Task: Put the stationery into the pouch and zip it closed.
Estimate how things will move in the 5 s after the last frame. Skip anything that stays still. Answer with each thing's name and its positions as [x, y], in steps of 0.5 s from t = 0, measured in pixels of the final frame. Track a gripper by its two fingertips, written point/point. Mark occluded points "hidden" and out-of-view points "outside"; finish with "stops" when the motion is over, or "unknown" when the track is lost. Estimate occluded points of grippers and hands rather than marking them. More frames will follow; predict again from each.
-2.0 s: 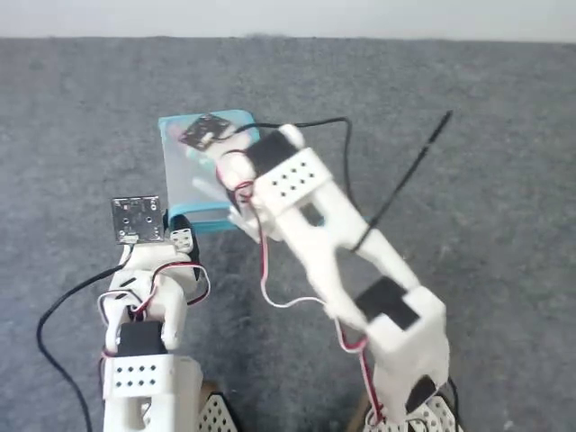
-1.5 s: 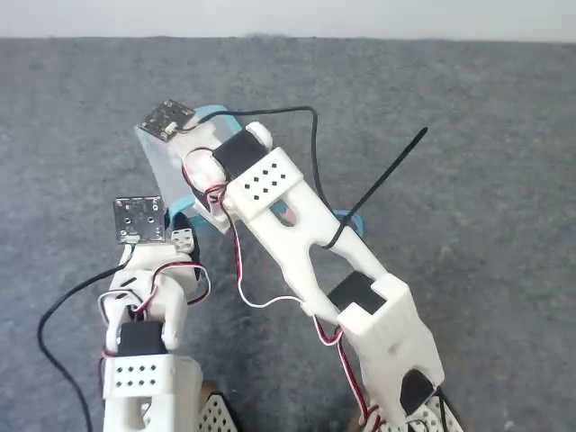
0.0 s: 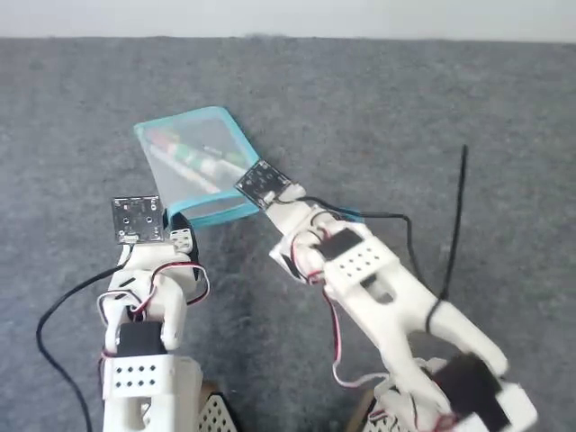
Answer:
blue-trimmed mesh zipper pouch: [204, 166] [204, 166] [209, 164] [254, 171] [297, 200] [280, 194] [274, 191] [274, 191] [274, 191] [274, 191] [262, 182]
left gripper: [168, 211]/[176, 213] [168, 211]/[176, 213] [176, 210]/[183, 213] [204, 218]/[211, 220] [213, 226]/[219, 228] [203, 226]/[209, 228] [200, 226]/[206, 228] stops
right gripper: [278, 224]/[286, 218] [271, 212]/[279, 206] [276, 202]/[286, 195] [274, 218]/[288, 209] [257, 267]/[280, 247] [265, 287]/[289, 243] [277, 283]/[311, 231] [281, 277]/[317, 213] [283, 282]/[314, 217] [276, 264]/[311, 212] [278, 230]/[308, 203]

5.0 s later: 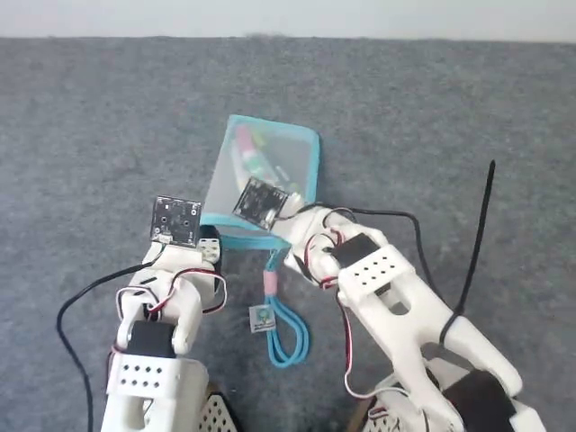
blue-trimmed mesh zipper pouch: [262, 182] [256, 178] [255, 164] [252, 170] [247, 174] [244, 173] stops
left gripper: [198, 224]/[205, 226] [192, 220]/[210, 220] [172, 209]/[203, 206] stops
right gripper: [278, 230]/[308, 203] [284, 212]/[300, 195] [305, 168]/[313, 162] [300, 184]/[308, 177] [287, 213]/[297, 204] [276, 223]/[293, 204] [276, 235]/[300, 195] [278, 248]/[302, 192] [274, 257]/[299, 191] [268, 251]/[293, 190] [261, 240]/[287, 188]

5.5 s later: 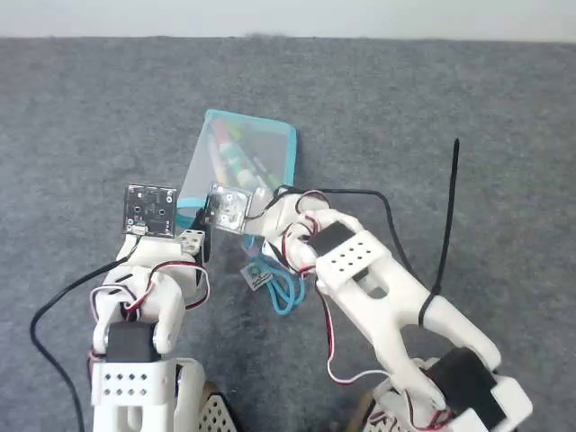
blue-trimmed mesh zipper pouch: [240, 172] [249, 166] [265, 162] [269, 168] [267, 179] [265, 189] [287, 190] [313, 187] [331, 193] [349, 198] [348, 205]
left gripper: [173, 211]/[203, 208] [172, 210]/[202, 207] [188, 214]/[228, 217] [218, 224]/[264, 233] [228, 231]/[255, 237] [239, 238]/[247, 241] [204, 225]/[212, 228] [197, 222]/[204, 225] [206, 225]/[225, 227] [214, 228]/[247, 229] [208, 225]/[242, 227]
right gripper: [254, 229]/[280, 187] [269, 203]/[284, 185] [285, 183]/[294, 175] [284, 184]/[293, 176] [280, 201]/[289, 193] [275, 219]/[284, 211] [304, 222]/[313, 214] [342, 220]/[351, 214] [344, 228]/[361, 218] [347, 235]/[371, 222] [349, 226]/[380, 210]

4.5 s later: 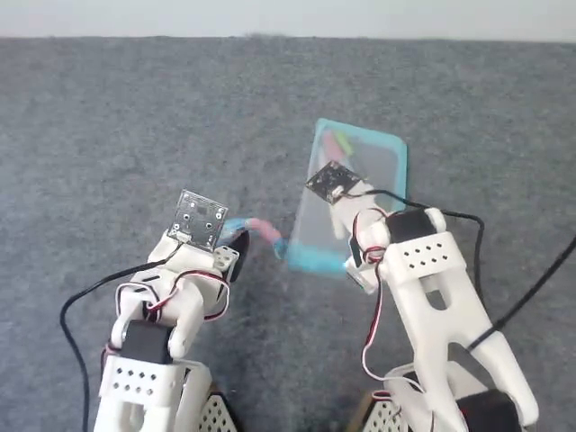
left gripper: [214, 228]/[247, 229] [208, 225]/[242, 227] [175, 213]/[218, 214] [171, 203]/[218, 203] [191, 204]/[236, 206] [178, 229]/[223, 228] [164, 253]/[209, 250] [157, 267]/[202, 264] stops
right gripper: [347, 235]/[371, 222] [349, 226]/[380, 210] [359, 251]/[377, 241] [382, 263]/[395, 257] [383, 267]/[395, 264] [386, 278]/[398, 274] [390, 289]/[401, 285] [392, 295]/[403, 292] stops

